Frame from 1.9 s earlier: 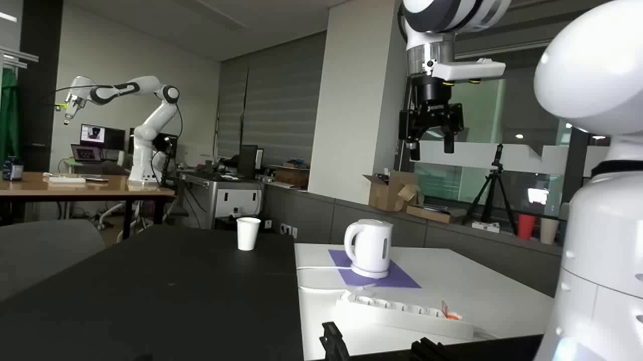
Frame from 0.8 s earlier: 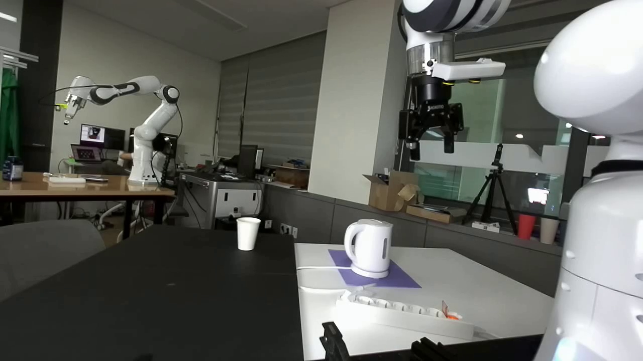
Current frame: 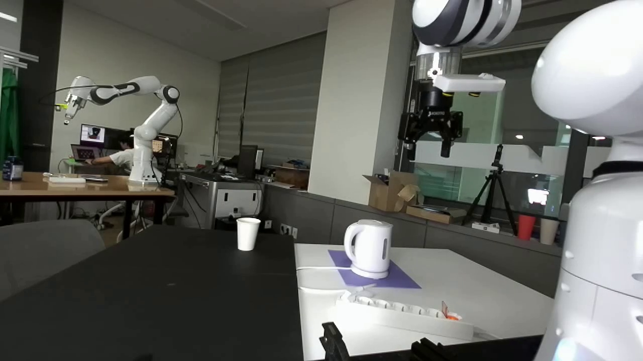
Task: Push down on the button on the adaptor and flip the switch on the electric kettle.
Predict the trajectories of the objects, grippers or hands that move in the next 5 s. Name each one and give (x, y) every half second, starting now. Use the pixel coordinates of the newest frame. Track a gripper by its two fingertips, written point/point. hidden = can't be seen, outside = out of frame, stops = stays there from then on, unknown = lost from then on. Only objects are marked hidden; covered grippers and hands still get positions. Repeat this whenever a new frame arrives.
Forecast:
gripper: (442, 155)/(412, 158) (440, 185)/(420, 186) (430, 215)/(427, 215) (434, 236)/(434, 236) (434, 235)/(433, 235) (444, 252)/(444, 252) (460, 279)/(460, 279) (459, 294)/(459, 294) (460, 312)/(460, 312) (457, 317)/(457, 317) (455, 317)/(455, 317)

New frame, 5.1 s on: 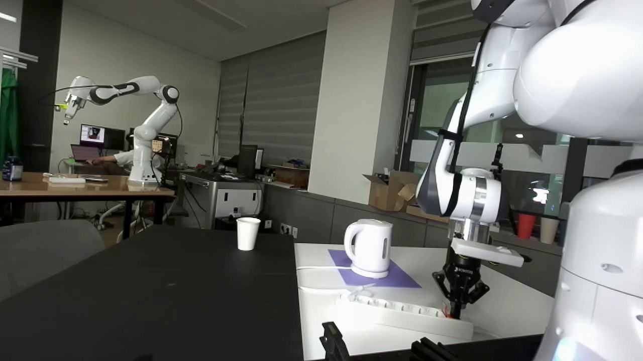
gripper: (456, 317)/(455, 317) (451, 318)/(451, 318) (434, 309)/(434, 309) (443, 295)/(443, 295) (455, 272)/(455, 272) (442, 257)/(442, 257) (442, 257)/(442, 257) (443, 257)/(442, 257) (442, 256)/(442, 256) (422, 220)/(422, 221) (393, 198)/(392, 198)

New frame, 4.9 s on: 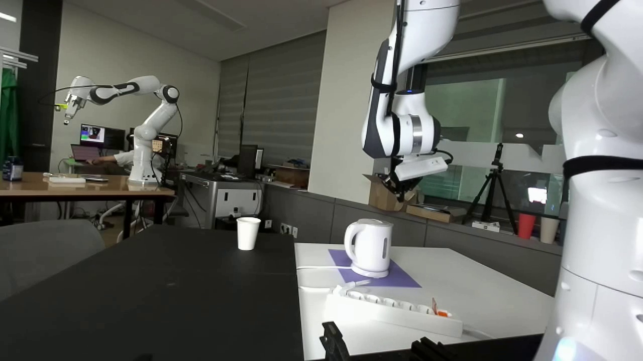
gripper: (401, 201)/(401, 201) (371, 201)/(371, 201) (364, 220)/(364, 220) (363, 223)/(363, 223) (355, 220)/(355, 220) stops

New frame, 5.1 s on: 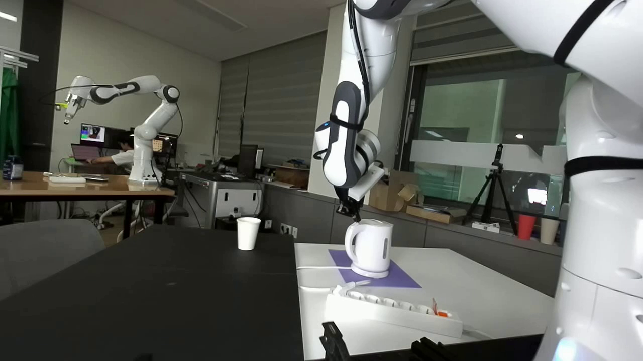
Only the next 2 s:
gripper: (356, 219)/(356, 220) (357, 207)/(357, 207) (360, 196)/(357, 198) (370, 190)/(357, 196) (376, 189)/(357, 198)

